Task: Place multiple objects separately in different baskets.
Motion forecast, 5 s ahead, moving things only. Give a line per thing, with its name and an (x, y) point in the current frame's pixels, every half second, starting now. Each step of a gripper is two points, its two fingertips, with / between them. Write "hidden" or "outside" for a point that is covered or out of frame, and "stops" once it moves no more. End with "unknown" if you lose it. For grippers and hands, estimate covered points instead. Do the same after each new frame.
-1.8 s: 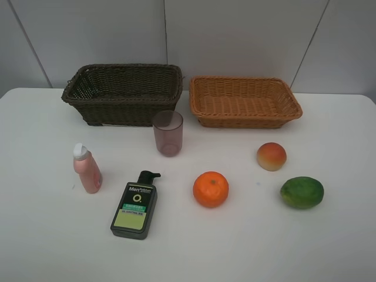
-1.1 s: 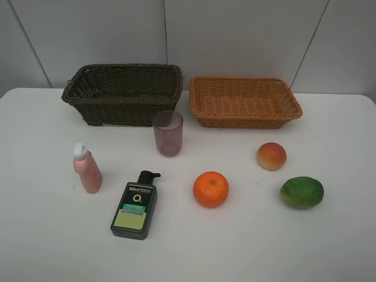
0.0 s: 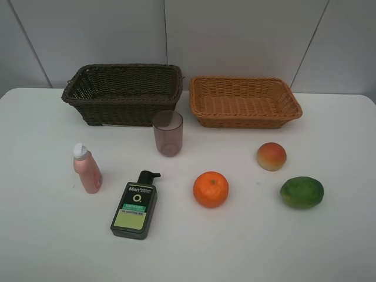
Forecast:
red-yellow peach: (271, 156) (271, 156) (271, 156) (271, 156) (271, 156) (272, 157) (273, 157) (275, 157) (276, 152) (281, 121) (273, 102)
right gripper: outside outside (283, 132)/(327, 135) (259, 146)/(300, 145) (255, 151)/(294, 150) (253, 160)/(292, 158) (253, 163)/(291, 160) (258, 162)/(290, 159) (261, 157)/(291, 152) (265, 127)/(297, 121) (257, 109)/(290, 102)

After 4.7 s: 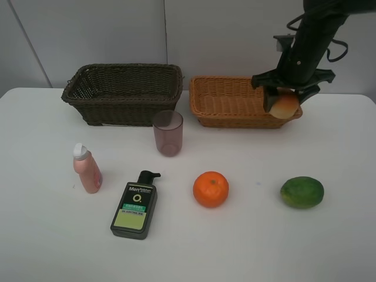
red-yellow peach: (284, 104) (267, 101) (249, 98) (239, 100) (240, 103) stops
right gripper: (267, 112)/(300, 104) (251, 108)/(284, 101) (236, 104)/(268, 98) (224, 99)/(257, 94) (223, 89)/(261, 81) (246, 107)/(289, 97) (267, 135)/(314, 130) (287, 164)/(338, 163) (292, 179)/(344, 181) (281, 174)/(333, 190) (275, 174)/(324, 204)

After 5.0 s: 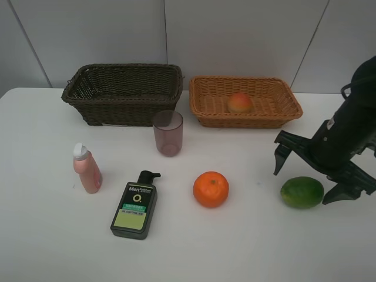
green mango: (302, 192) (302, 192) (302, 192) (301, 192) (299, 192) (299, 188) (293, 166) (277, 126) (261, 86) (263, 75) (265, 91)
right gripper: (275, 174)/(324, 203) (277, 176)/(323, 207) (275, 181)/(319, 213) (275, 190)/(312, 216) (275, 193)/(308, 217) (276, 191)/(310, 213) (270, 172)/(304, 187) (257, 134)/(289, 141) (244, 96)/(273, 94) (248, 83)/(276, 84) (250, 96)/(278, 99)

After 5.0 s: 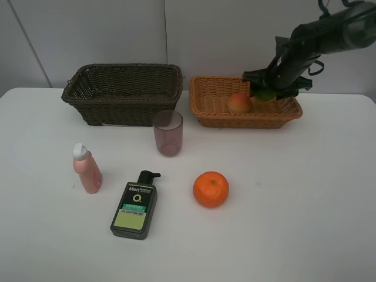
green mango: (266, 91) (258, 93) (256, 92) hidden hidden hidden hidden hidden hidden hidden hidden
right gripper: (250, 96)/(278, 99) (247, 97)/(283, 100) (238, 116)/(278, 113) (220, 161)/(248, 136) (219, 188)/(228, 165) (210, 197)/(218, 175) (206, 207)/(215, 180) (208, 214)/(215, 185) (209, 216)/(215, 188) (210, 215)/(215, 188) (211, 213)/(216, 188)

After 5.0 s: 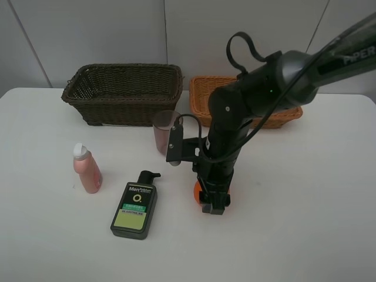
orange fruit: (211, 192) (209, 166) (226, 116) (224, 89) (218, 82) (214, 90) (212, 97) (211, 100) stops
right gripper: (211, 213)/(216, 188) (194, 182)/(221, 162) (206, 122)/(243, 112) (206, 92)/(240, 88) (201, 83)/(234, 81) (197, 90)/(229, 88) (196, 90)/(229, 89) (233, 94)/(271, 95) (299, 95)/(348, 101) outside outside

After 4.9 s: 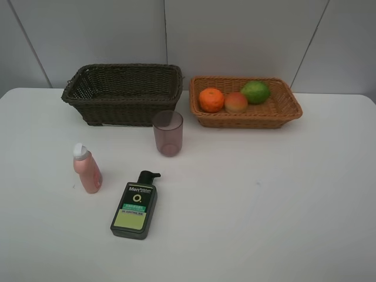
left gripper: outside outside outside outside outside outside outside outside outside (42, 140)/(86, 139) (54, 150)/(96, 155)

